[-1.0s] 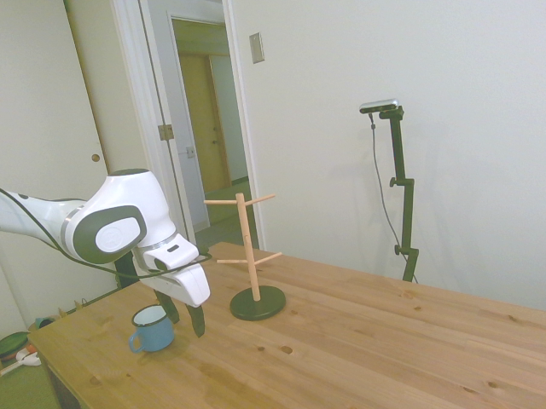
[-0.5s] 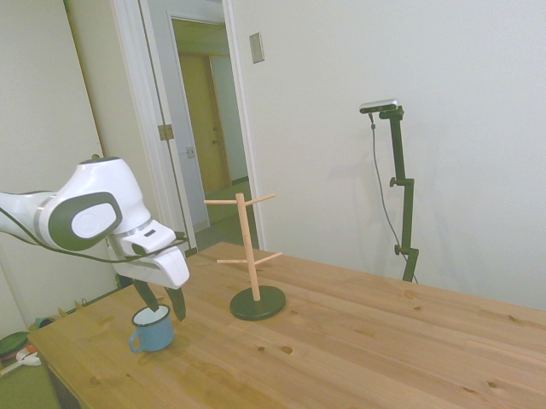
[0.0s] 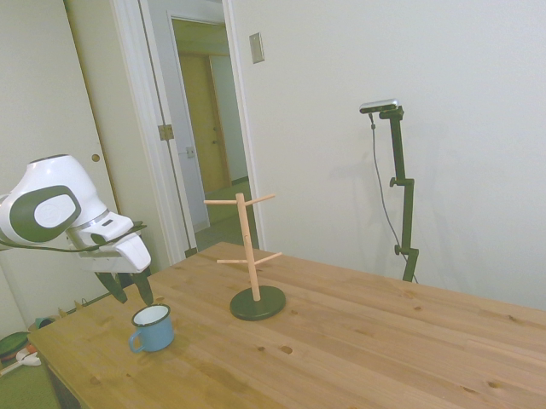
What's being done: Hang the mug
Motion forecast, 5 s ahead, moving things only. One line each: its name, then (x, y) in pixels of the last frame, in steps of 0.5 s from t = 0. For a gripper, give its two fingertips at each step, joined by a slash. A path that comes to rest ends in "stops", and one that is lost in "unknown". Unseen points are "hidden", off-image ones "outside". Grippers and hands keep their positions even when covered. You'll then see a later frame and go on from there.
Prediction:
blue mug: (153, 329) (153, 329) (153, 329) (153, 328) (152, 326) (152, 325) (151, 302) (149, 275) (150, 247) (161, 222) (172, 196)
gripper: (150, 301)/(126, 299) (154, 302)/(131, 301) (151, 312)/(129, 311) (153, 316)/(131, 316) (153, 317)/(131, 317) (148, 317)/(139, 317) (145, 317)/(144, 317) (145, 294)/(145, 294) (137, 246)/(137, 246) (144, 217)/(144, 217) (160, 198)/(160, 198)

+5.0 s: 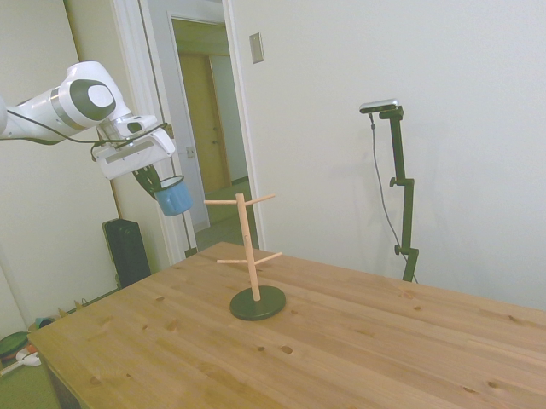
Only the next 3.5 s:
blue mug: (172, 196) (178, 193) (185, 192) (194, 192) (204, 192) (218, 192) (224, 190) (220, 218)
gripper: (160, 198)/(160, 198) (165, 194)/(165, 194) (175, 193)/(175, 193) (184, 194)/(184, 194) (193, 194)/(193, 194) (207, 194)/(207, 194) (211, 192)/(211, 192) (216, 193)/(216, 193)

